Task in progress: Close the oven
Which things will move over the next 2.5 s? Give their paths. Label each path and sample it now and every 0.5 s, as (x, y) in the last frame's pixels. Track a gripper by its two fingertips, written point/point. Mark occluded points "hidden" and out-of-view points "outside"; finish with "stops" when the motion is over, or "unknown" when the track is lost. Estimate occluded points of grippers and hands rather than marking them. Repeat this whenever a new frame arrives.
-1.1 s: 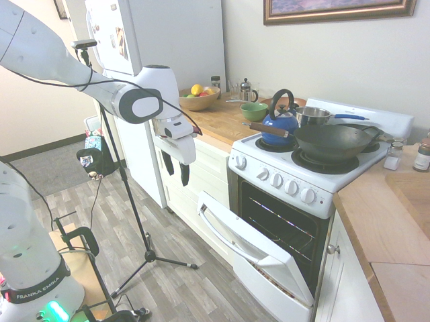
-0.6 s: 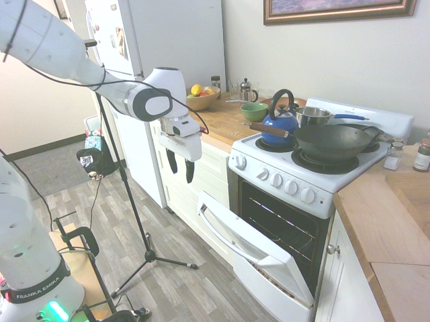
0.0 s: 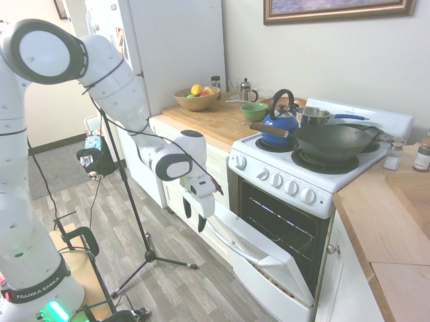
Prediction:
white oven door: (257, 248) (257, 248) (257, 248) (263, 246) (269, 243) (275, 240)
gripper: (201, 229)/(190, 217) (211, 244)/(200, 232) (219, 247)/(207, 235) (226, 238)/(212, 228) (233, 228)/(218, 220) (234, 224)/(220, 216)

